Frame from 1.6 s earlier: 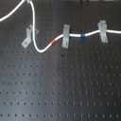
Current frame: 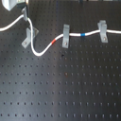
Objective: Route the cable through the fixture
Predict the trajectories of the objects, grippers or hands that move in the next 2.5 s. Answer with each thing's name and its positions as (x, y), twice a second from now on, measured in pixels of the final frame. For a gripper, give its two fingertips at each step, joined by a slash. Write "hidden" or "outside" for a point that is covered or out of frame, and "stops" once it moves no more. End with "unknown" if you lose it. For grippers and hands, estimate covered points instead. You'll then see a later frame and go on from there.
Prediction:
white cable with colored bands: (47, 49) (47, 49) (47, 49) (49, 46) (52, 42) (55, 38)
robot gripper: (26, 20)/(24, 17) (26, 22)/(25, 19) (26, 24)/(24, 21) (24, 25)/(23, 23) (21, 26)/(20, 24) (19, 27)/(18, 24)

